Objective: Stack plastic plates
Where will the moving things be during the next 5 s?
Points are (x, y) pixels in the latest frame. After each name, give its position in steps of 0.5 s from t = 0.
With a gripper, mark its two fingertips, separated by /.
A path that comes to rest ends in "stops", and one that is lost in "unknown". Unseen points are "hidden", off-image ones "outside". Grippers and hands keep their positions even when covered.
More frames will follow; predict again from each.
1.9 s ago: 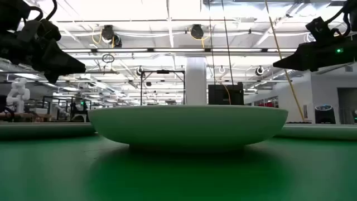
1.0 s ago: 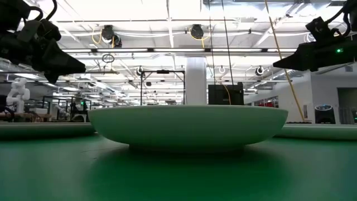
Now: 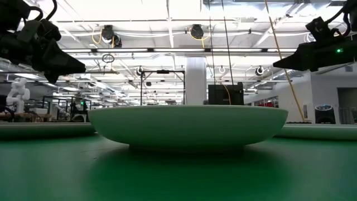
robot's left gripper: (85, 70)/(84, 67) (86, 67)/(85, 65) (90, 45)/(89, 40) (91, 39)/(90, 33) (89, 29)/(89, 24) (82, 13)/(83, 10) (79, 9)/(80, 6) (77, 3)/outside outside stops
robot's right gripper: (275, 69)/(275, 69) (275, 69)/(275, 69) (271, 54)/(271, 54) (268, 34)/(268, 34) (246, 26)/(246, 26) (213, 23)/(213, 23) (163, 39)/(163, 39) (117, 40)/(117, 40) (98, 38)/(98, 38) (91, 57)/(91, 57) (92, 80)/(92, 80)

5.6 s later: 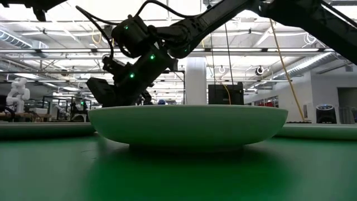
large grey plate: (27, 130) (28, 128) (29, 127) (28, 130) (23, 126) (25, 103) (66, 67) (138, 45) (210, 49) (255, 72) (284, 93)
robot's left gripper: outside outside outside outside outside outside outside (74, 3)/outside (74, 10)/(73, 5) (74, 11)/(73, 6) (75, 13)/(74, 7)
robot's right gripper: (102, 114)/(106, 114) (101, 120)/(112, 122) (101, 131)/(113, 131) (98, 127)/(106, 128) (93, 120)/(94, 120) (88, 109)/(88, 109) (106, 77)/(106, 77) (165, 58)/(165, 58) (206, 58)/(206, 58) (252, 70)/(252, 70) (282, 83)/(282, 83)

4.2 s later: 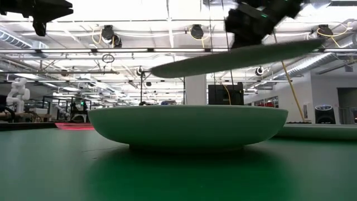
large grey plate: (238, 59) (267, 80) (295, 93) (317, 96) (313, 114) (310, 124) (310, 124) (311, 124) (317, 125) (320, 126) (320, 126)
robot's left gripper: (74, 11)/(73, 6) (74, 11)/(73, 6) (75, 13)/(74, 7) (75, 13)/(74, 7) (75, 13)/(74, 8) (84, 22)/(86, 18) (109, 31)/(111, 27) (115, 38)/(117, 35) (115, 37)/(117, 35) (115, 37)/(117, 35) (119, 45)/(121, 43)
robot's right gripper: (225, 64)/(225, 64) (269, 75)/(269, 75) (286, 86)/(286, 86) (306, 96)/(307, 96) (297, 92)/(302, 94) (262, 84)/(264, 86) (260, 106)/(261, 108) (279, 126)/(281, 126) (289, 129)/(290, 129) (288, 118)/(289, 119) (234, 80)/(234, 81)

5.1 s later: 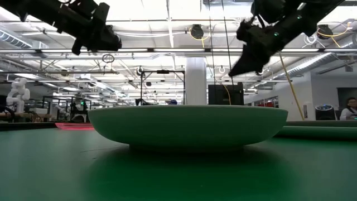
robot's left gripper: (119, 49)/(122, 46) (113, 64)/(116, 63) (108, 71)/(111, 70) (116, 77)/(119, 76) (128, 75)/(131, 73) (128, 73)/(130, 72) (125, 76)/(127, 77) (122, 77)/(124, 78) (122, 77)/(124, 78) (124, 78)/(126, 78) (121, 76)/(123, 76)
robot's right gripper: (227, 73)/(228, 74) (214, 66)/(215, 67) (213, 87)/(214, 87) (214, 70)/(215, 70) (205, 60)/(205, 62) (192, 84)/(193, 85) (203, 106)/(208, 108) (202, 107)/(210, 109) (205, 132)/(213, 133) (200, 131)/(206, 132) (194, 127)/(194, 127)

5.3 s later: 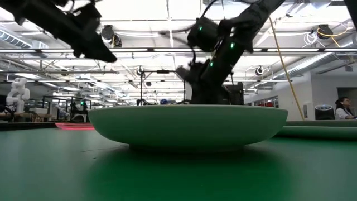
small beige plate: hidden (221, 81) (282, 84) (283, 91) (254, 84) (224, 77) (201, 99) hidden hidden hidden hidden
robot's left gripper: (115, 60)/(117, 58) (109, 36)/(110, 33) (109, 35)/(110, 32) (110, 32)/(111, 30) (110, 33)/(111, 30) (110, 33)/(111, 31) (111, 27)/(112, 26) (112, 23)/(113, 22) stops
robot's right gripper: (190, 111)/(191, 111) (242, 83)/(242, 83) (302, 99)/(302, 99) (293, 97)/(293, 97) (282, 95)/(282, 95) (241, 87)/(241, 87) (218, 104)/(218, 104) (215, 119)/(216, 119) (216, 120)/(217, 121) (212, 116)/(219, 119) (201, 90)/(208, 96)

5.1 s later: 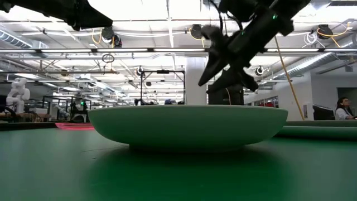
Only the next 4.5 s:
light green plate: (188, 128) (188, 128) (188, 128) (187, 128) (182, 128) (177, 128) (213, 98) (278, 48) (292, 91) (301, 113)
robot's right gripper: (200, 84)/(207, 92) (217, 83)/(227, 90) (241, 113)/(252, 116) (243, 115)/(253, 117) (233, 120)/(244, 122) (233, 125)/(235, 126) (233, 91)/(233, 92) (281, 62)/(281, 62) (313, 97)/(313, 97) (324, 106)/(325, 106)

